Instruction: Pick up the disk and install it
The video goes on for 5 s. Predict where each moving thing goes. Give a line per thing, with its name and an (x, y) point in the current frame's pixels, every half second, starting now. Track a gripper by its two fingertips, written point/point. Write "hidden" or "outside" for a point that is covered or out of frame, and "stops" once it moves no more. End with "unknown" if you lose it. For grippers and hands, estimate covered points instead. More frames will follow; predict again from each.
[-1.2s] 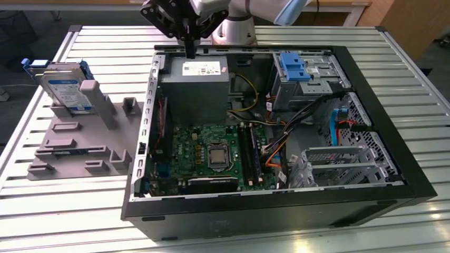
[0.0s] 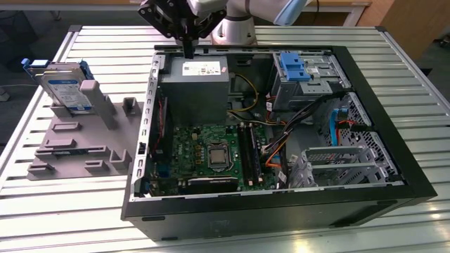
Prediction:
black robot gripper: (187, 58)/(191, 58) (186, 58)/(190, 58) (186, 58)/(189, 58) (185, 58)/(188, 58) (184, 58)/(188, 58) (183, 58)/(187, 58) (182, 58)/(186, 58) (181, 58)/(185, 58) (180, 58)/(184, 58) (177, 58)/(181, 58) (174, 58)/(178, 58)

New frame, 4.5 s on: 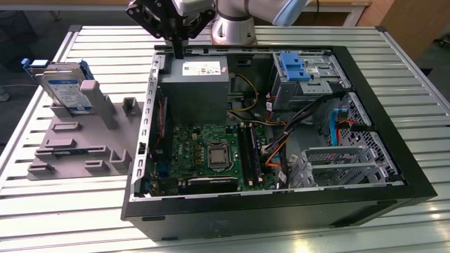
black robot gripper: (177, 58)/(181, 58) (174, 58)/(178, 58) (172, 58)/(175, 58) (171, 58)/(174, 58) (169, 58)/(173, 58) (169, 58)/(172, 58) (168, 58)/(171, 58) (167, 58)/(170, 58) stops

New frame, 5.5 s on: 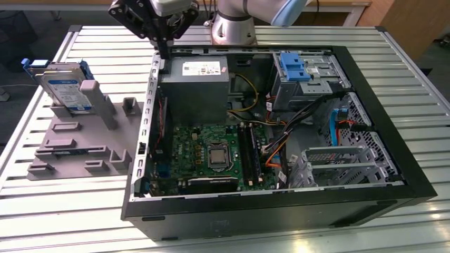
black robot gripper: (163, 58)/(167, 58) (162, 58)/(166, 58) (161, 58)/(165, 58) (160, 58)/(164, 58) (158, 58)/(162, 58) (155, 58)/(159, 58) (152, 58)/(156, 58) (146, 56)/(150, 56) (144, 56)/(149, 56) stops

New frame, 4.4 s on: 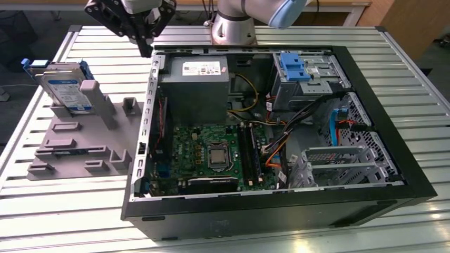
black robot gripper: (144, 56)/(148, 56) (142, 56)/(146, 56) (140, 57)/(145, 57) (139, 57)/(143, 57) (138, 57)/(142, 57) (136, 57)/(140, 57) (134, 57)/(138, 57) (132, 57)/(136, 57) (130, 58)/(135, 58) (129, 58)/(133, 58) (127, 58)/(131, 58)

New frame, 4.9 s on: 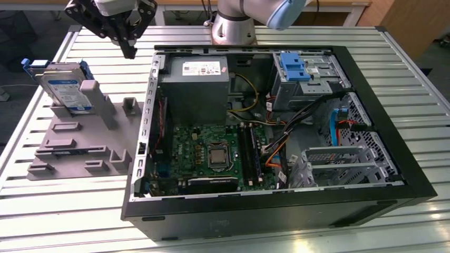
black robot gripper: (127, 58)/(131, 58) (125, 58)/(129, 58) (122, 58)/(127, 58) (119, 58)/(123, 58) (112, 56)/(116, 56) (105, 54)/(109, 54) (99, 54)/(103, 54) (96, 53)/(101, 53) (95, 53)/(99, 53) stops

